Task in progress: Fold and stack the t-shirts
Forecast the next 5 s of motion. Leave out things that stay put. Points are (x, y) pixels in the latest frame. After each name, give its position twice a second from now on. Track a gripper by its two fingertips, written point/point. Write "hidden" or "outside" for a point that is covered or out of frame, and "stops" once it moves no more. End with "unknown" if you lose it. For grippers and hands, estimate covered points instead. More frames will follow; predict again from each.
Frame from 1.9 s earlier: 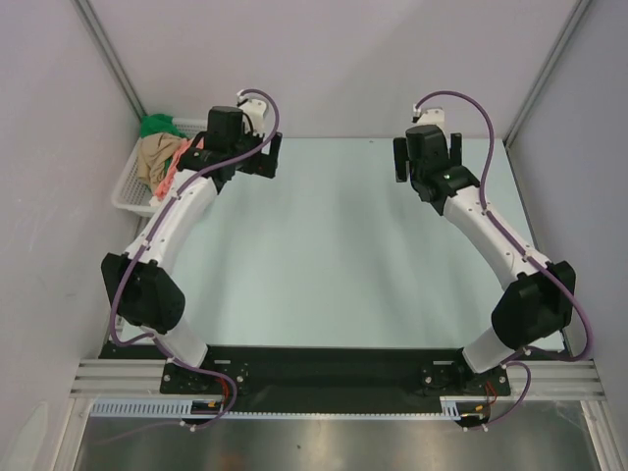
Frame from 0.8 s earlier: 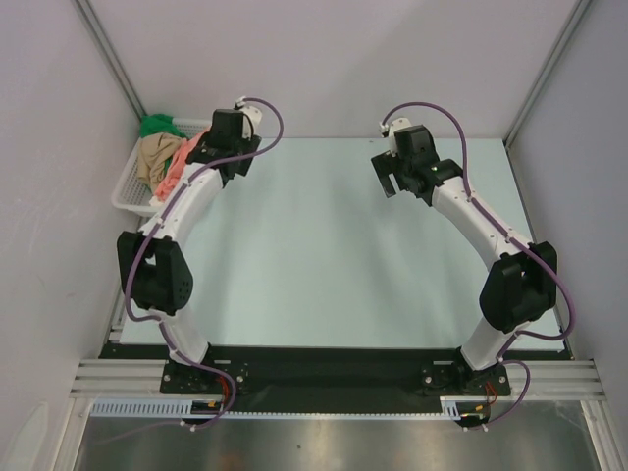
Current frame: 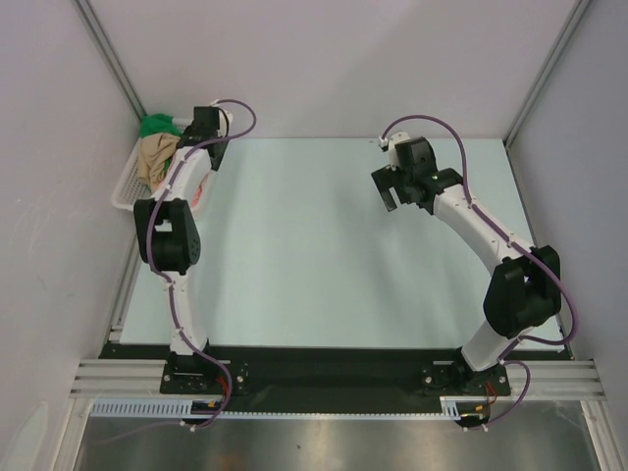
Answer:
salmon pink t-shirt: (186, 167) (186, 167) (193, 164) (262, 136) (316, 185) (326, 218) (326, 218) (326, 218) (326, 218) (328, 211) (373, 158)
robot's left gripper: (188, 156)/(206, 163) (196, 159)/(196, 159) (225, 142)/(225, 142) (256, 65)/(256, 65) (279, 103)/(308, 120) (273, 204)/(297, 221) (259, 214)/(283, 231) (261, 208)/(285, 224) (263, 206)/(287, 222) (262, 204)/(285, 219) (253, 196)/(272, 211)
robot's right gripper: (392, 200)/(422, 184) (391, 199)/(422, 184) (391, 198)/(421, 183) (390, 194)/(421, 179) (406, 190)/(439, 176) (377, 233)/(394, 210) (367, 252)/(376, 230) (380, 249)/(388, 233) (376, 241)/(380, 232) (379, 233)/(379, 233) (411, 103)/(411, 103)

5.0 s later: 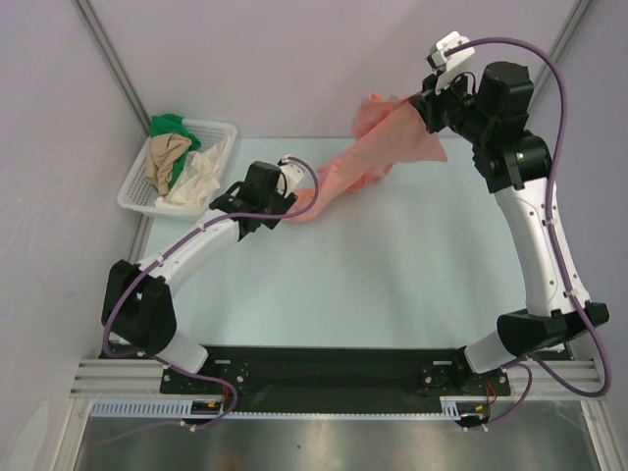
salmon pink t-shirt: (378, 152) (390, 183) (402, 184) (401, 186) (404, 194) (401, 237) (367, 249) stops
robot's left gripper: (252, 197)/(272, 212) (287, 216)/(302, 236) (304, 217)/(316, 237) (307, 221)/(307, 221) (292, 183)/(292, 183) (284, 177)/(284, 177) (278, 175)/(295, 191) (260, 218)/(271, 223) (266, 231)/(276, 233) (273, 233)/(281, 235) (278, 232)/(278, 232)
robot's right gripper: (411, 98)/(411, 98) (411, 102)/(411, 102) (422, 114)/(422, 114) (436, 118)/(436, 118) (455, 123)/(455, 123) (484, 121)/(484, 121) (442, 176)/(442, 176) stops

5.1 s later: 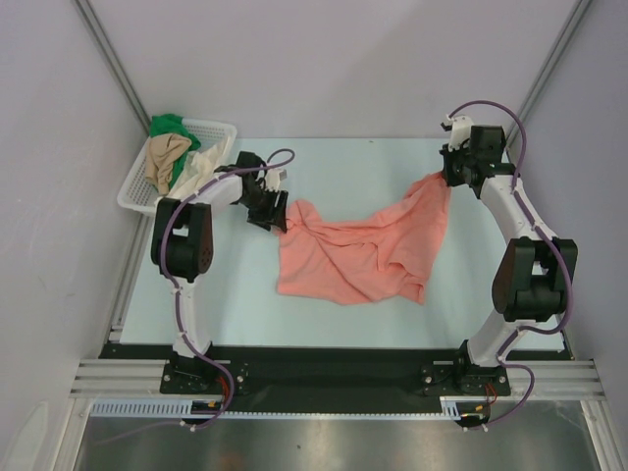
robot's left gripper: (272, 230)/(285, 232) (275, 231)/(286, 232) (279, 229)/(282, 230) (280, 230)/(280, 230) (257, 228)/(257, 228) (249, 217)/(249, 217) (250, 221)/(250, 221) (250, 227)/(250, 227) stops
robot's right gripper: (444, 175)/(444, 175) (444, 175)/(444, 175) (445, 177)/(445, 177) (445, 179)/(445, 179) (461, 182)/(461, 182) (454, 210)/(483, 192) (434, 274)/(438, 253) (432, 279)/(434, 261) (428, 280)/(428, 264) (428, 276)/(428, 265) (426, 280)/(426, 271)

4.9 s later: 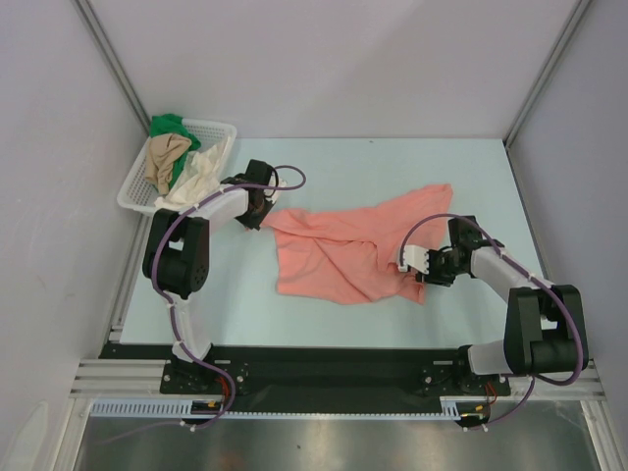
salmon pink t-shirt: (360, 246) (360, 246) (357, 247) (362, 240) (370, 220) (396, 208) (417, 202) (406, 189) (396, 176) (399, 197) (401, 232)
robot's left gripper: (249, 227)/(249, 227) (249, 226)/(249, 226) (259, 221)/(259, 221) (273, 192)/(273, 192) (265, 161)/(265, 161) (237, 137)/(237, 137) (210, 116)/(210, 116) (248, 143)/(248, 143) (252, 111)/(252, 111) (199, 103)/(199, 103) (209, 124)/(209, 124)
robot's right gripper: (427, 280)/(426, 270) (428, 271)/(428, 271) (451, 199)/(451, 199) (495, 163)/(495, 163) (525, 102)/(525, 102) (580, 91)/(580, 91) (618, 64)/(618, 64) (541, 90)/(541, 90) (549, 76)/(549, 76) outside (587, 52)/(587, 52)

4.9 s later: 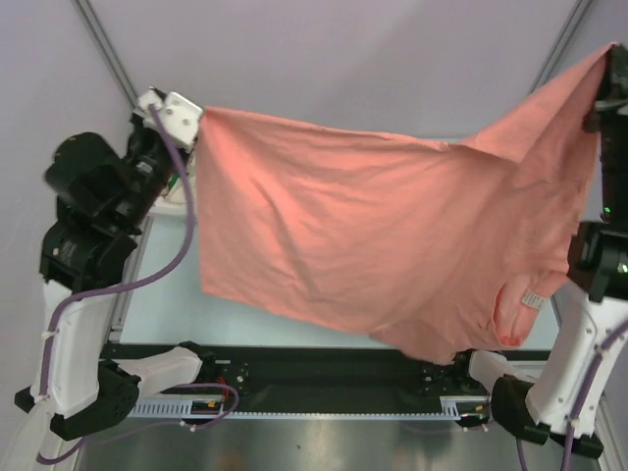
salmon pink t-shirt: (404, 227) (379, 264) (373, 263) (368, 249) (360, 238) (357, 235) (357, 235) (358, 242) (358, 250) stops
robot's left gripper: (197, 112)/(197, 112) (257, 184)/(257, 184) (271, 183)/(271, 183) (260, 172)/(260, 172) (249, 163)/(249, 163) (247, 165)/(247, 165) (241, 164)/(241, 164) (238, 181)/(238, 181) (238, 198)/(238, 198) (239, 220)/(239, 220) (228, 213)/(247, 225)
robot's right gripper: (614, 41)/(614, 41) (462, 155)/(462, 155) (451, 142)/(451, 142) (440, 131)/(440, 131) (431, 122)/(431, 122) (432, 134)/(432, 134) (445, 133)/(445, 133) (450, 161)/(450, 161) (449, 196)/(449, 196) (444, 228)/(444, 228) (446, 229)/(446, 229)

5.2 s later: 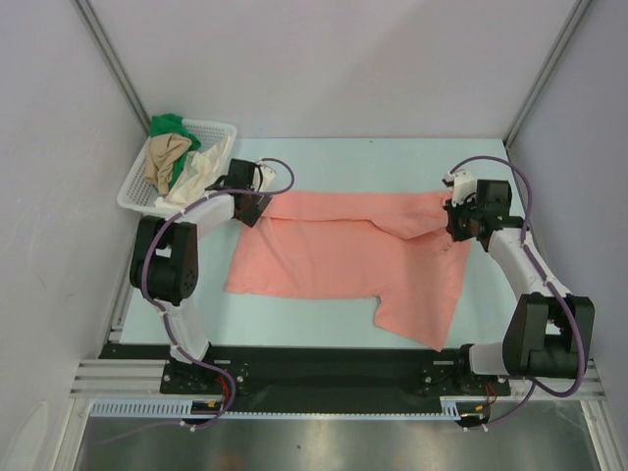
robot's left gripper: (230, 206)/(250, 219) (243, 207)/(255, 213) (244, 198)/(254, 202) (250, 202)/(255, 204) (245, 207)/(256, 210) (251, 212)/(251, 212) (247, 212)/(247, 212) (236, 206)/(236, 206) (250, 204)/(252, 205) (253, 226)/(253, 227) (249, 225)/(250, 225)
robot's right gripper: (449, 229)/(449, 229) (458, 232)/(458, 232) (462, 230)/(462, 230) (465, 228)/(465, 228) (465, 228)/(465, 228) (465, 227)/(465, 227) (465, 227)/(465, 227) (465, 227)/(465, 227) (467, 224)/(467, 224) (469, 226)/(469, 226) (473, 229)/(473, 229)

